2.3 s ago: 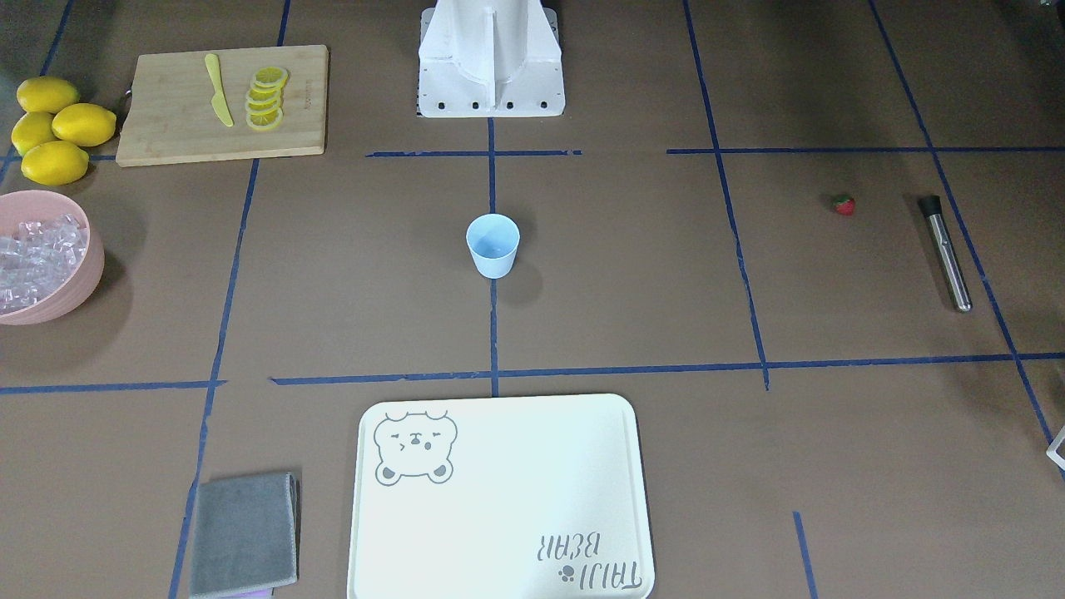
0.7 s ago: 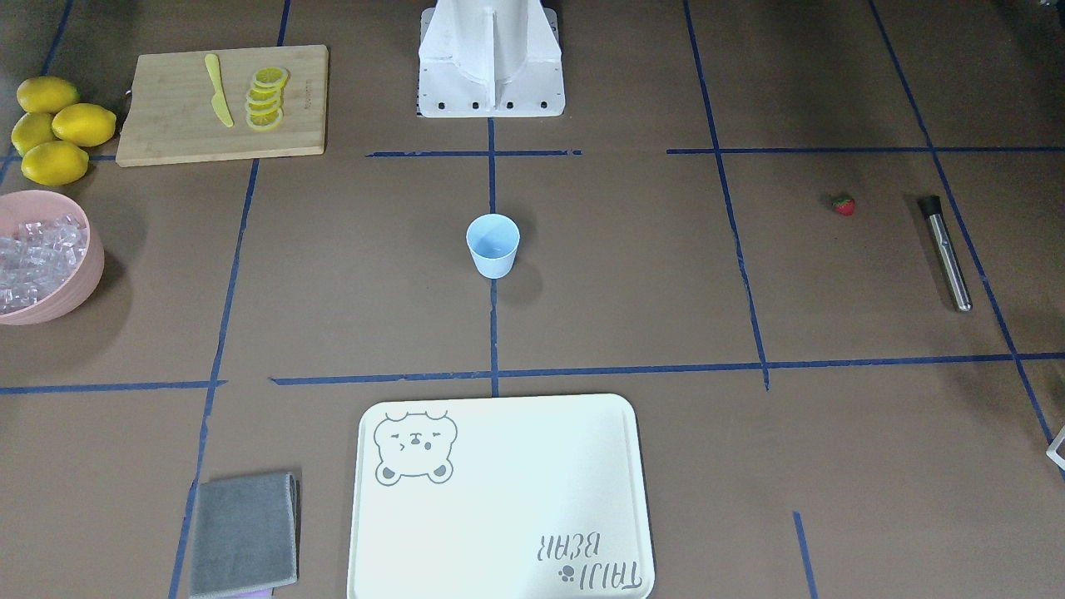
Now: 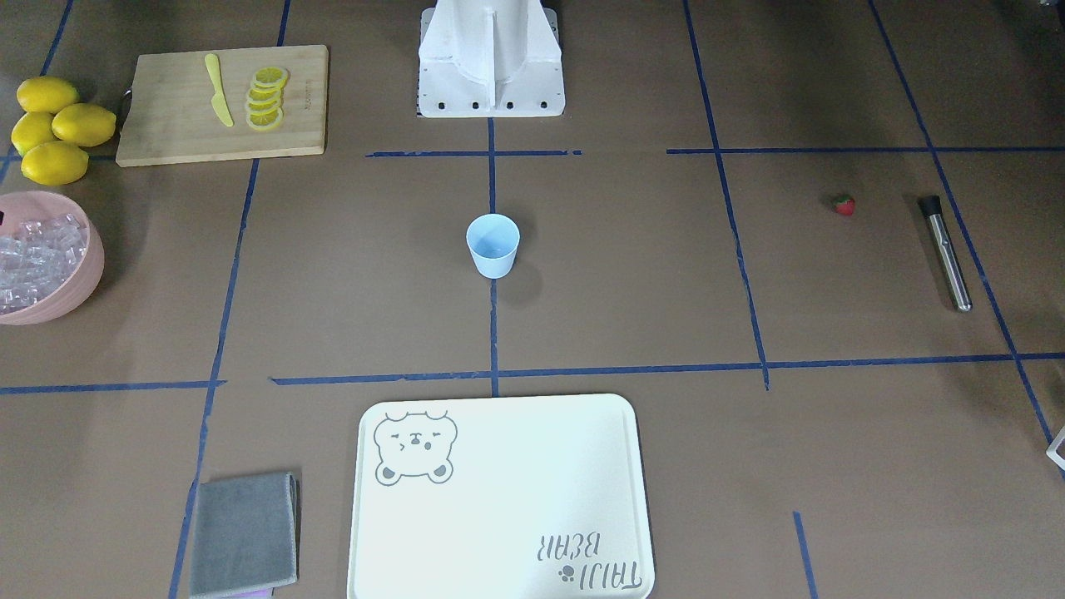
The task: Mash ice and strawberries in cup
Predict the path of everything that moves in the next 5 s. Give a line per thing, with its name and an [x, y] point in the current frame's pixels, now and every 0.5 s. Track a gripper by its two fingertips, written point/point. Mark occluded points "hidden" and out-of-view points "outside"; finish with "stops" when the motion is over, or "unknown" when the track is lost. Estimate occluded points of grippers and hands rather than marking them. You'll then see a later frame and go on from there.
clear ice cube: [40, 248] [40, 248] [40, 248] [40, 248] [40, 248] [40, 248] [40, 247] [40, 245] [81, 248] [202, 258] [392, 245]
robot's right gripper: [0, 225]/outside [71, 228]/[6, 245] [78, 232]/[18, 247] [75, 237]/[22, 251] [71, 242]/[24, 255] [69, 245]/[26, 256] [63, 249]/[34, 256] [60, 247]/[41, 252] [80, 245]/[60, 251] [213, 254]/[194, 260] [405, 239]/[386, 243]

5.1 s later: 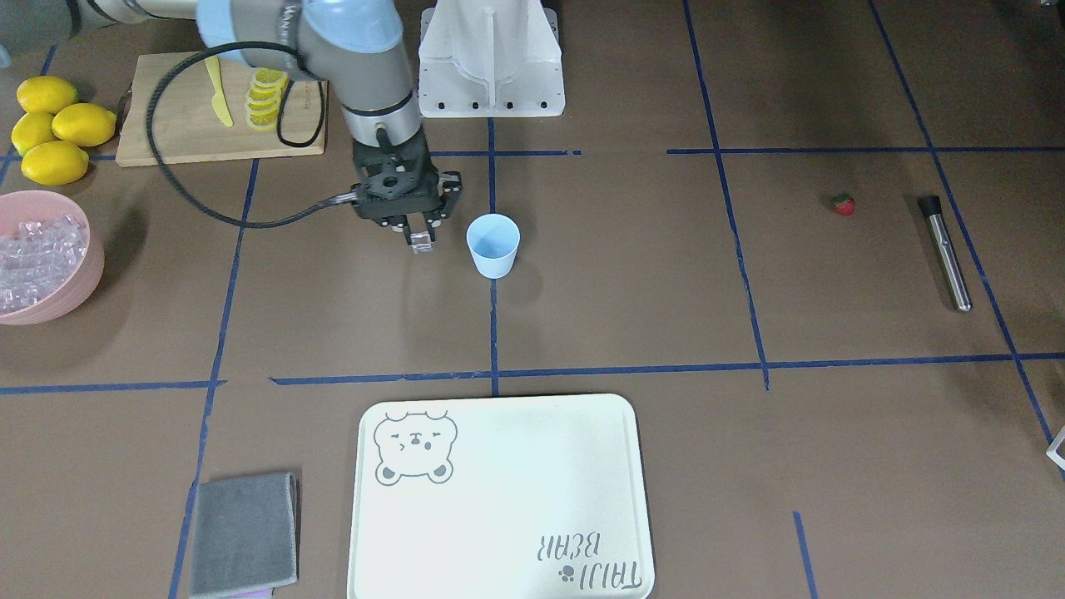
clear ice cube: [421, 243] [484, 225] [495, 233] [498, 244] stops
robot's right gripper: [428, 236]/[410, 239] [501, 216]/[484, 218] [516, 215]/[474, 219] [515, 220]/[454, 225] [405, 246]/[339, 256] [160, 250]/[84, 271] [27, 223]/outside [13, 234]/outside [31, 239]/outside [42, 240]/outside [36, 244]/outside

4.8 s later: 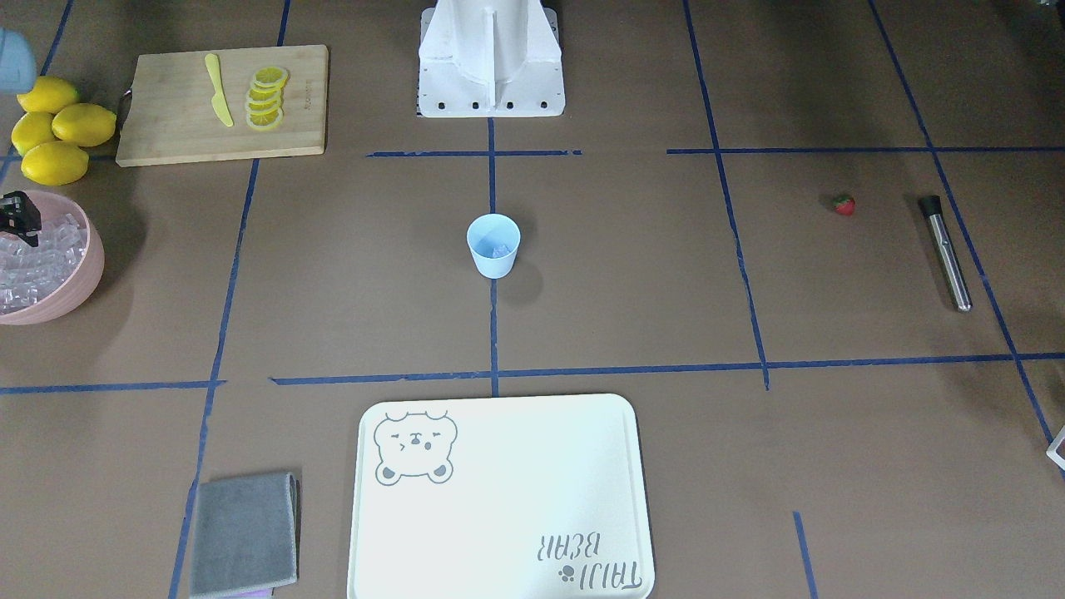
clear ice cube: [10, 250] [10, 250] [7, 244] [91, 246] [211, 251] [400, 242] [442, 244] [471, 248] [489, 250] stops
robot's right gripper: [40, 242]/outside [27, 246]/[4, 250] [21, 243]/outside [62, 248]/[37, 253] [232, 248]/[210, 253] [416, 239]/[395, 242] [501, 229]/[481, 231] [502, 228]/[482, 229] [520, 220]/[467, 224] [500, 235]/[437, 239] [359, 259]/[292, 269]

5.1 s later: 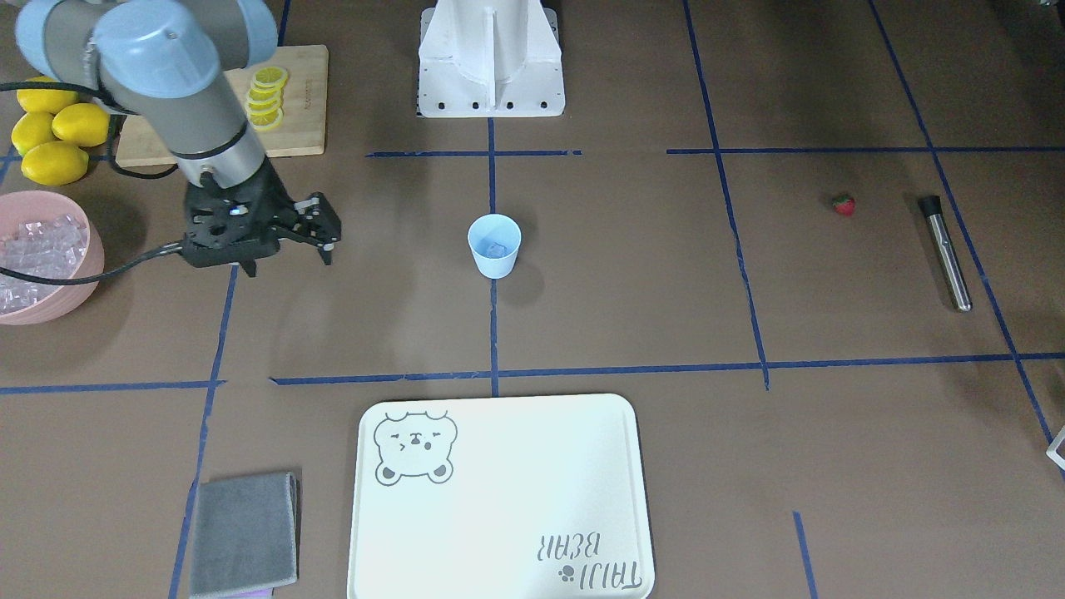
clear ice cube: [5, 280] [5, 280] [5, 280] [5, 280] [5, 280] [5, 280] hidden hidden hidden [326, 261] [445, 235]
robot's right gripper: [333, 260]/[265, 272] [141, 260]/[67, 280] [47, 241]/outside [27, 256]/outside [31, 273]/outside [31, 275]/outside [17, 277]/outside [13, 271]/outside [109, 269]/[88, 271] [331, 264]/[312, 265] [462, 234]/[446, 233]

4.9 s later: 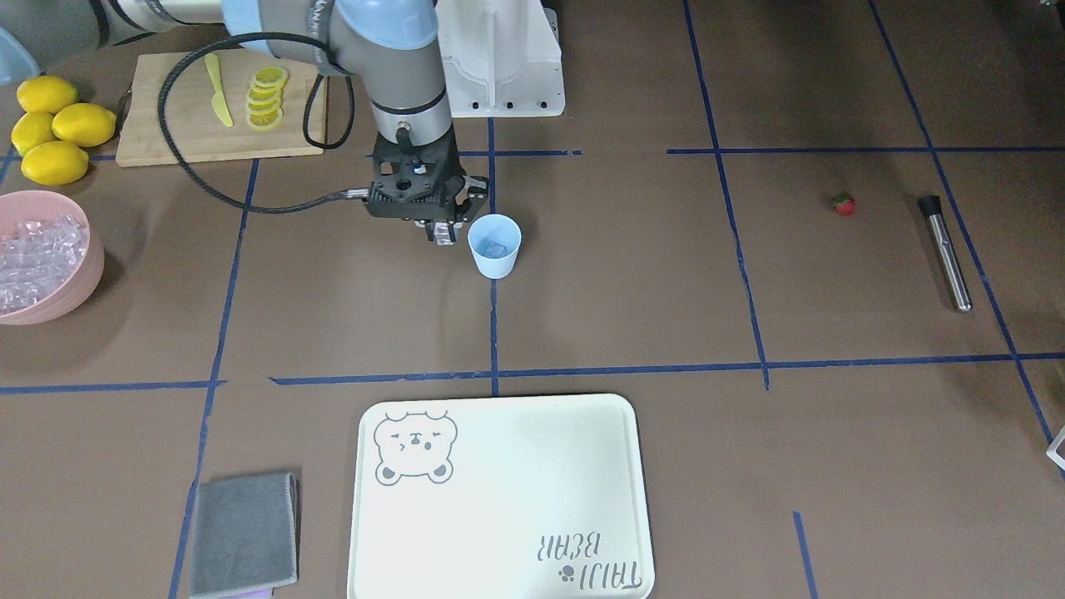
clear ice cube: [443, 235] [463, 241] [483, 246] [494, 250] stops
robot's left gripper: outside outside outside outside outside outside outside outside outside outside [1040, 231]/[982, 218]
robot's right gripper: [450, 236]/[433, 236] [505, 222]/[489, 221] [507, 222]/[485, 221] [526, 216]/[466, 215] [486, 242]/[419, 244] [326, 271]/[252, 283] [109, 254]/[27, 276] outside outside outside outside

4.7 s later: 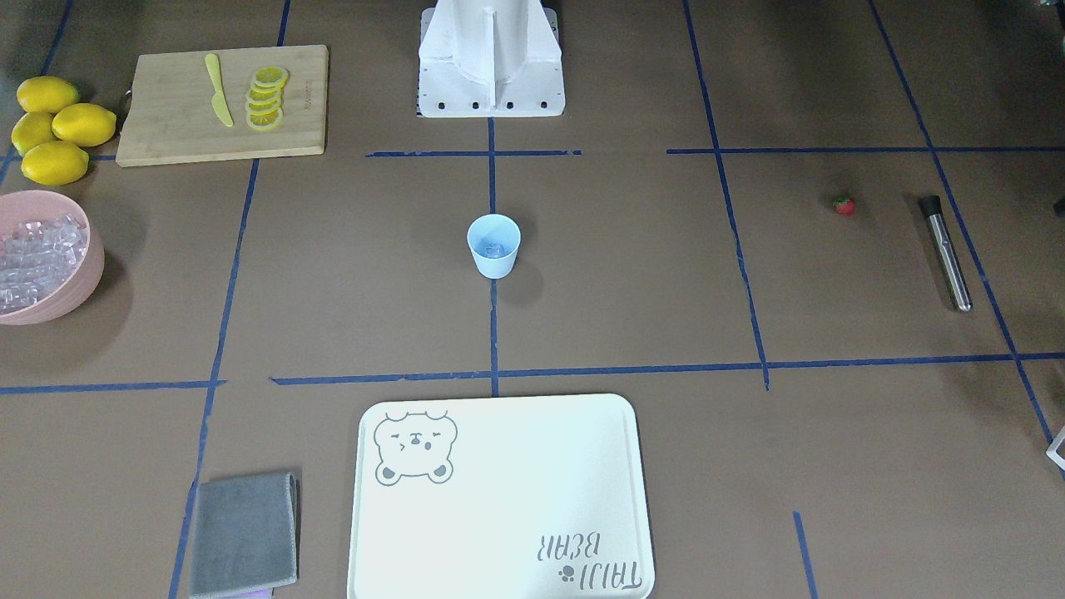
red strawberry: [844, 205] [844, 205] [844, 205] [844, 205] [844, 205] [844, 205] [844, 205] [791, 206] [689, 210] [586, 213] [547, 227]
robot's left gripper: outside/[1061, 215] [1008, 231]/[952, 220] [922, 226]/[870, 220] [888, 216]/[839, 213] [879, 211]/[833, 208] [867, 213]/[835, 211] [852, 212]/[835, 211] [830, 217]/[812, 215] [738, 215]/[718, 215] [599, 219]/[575, 218] [501, 223]/[479, 223]

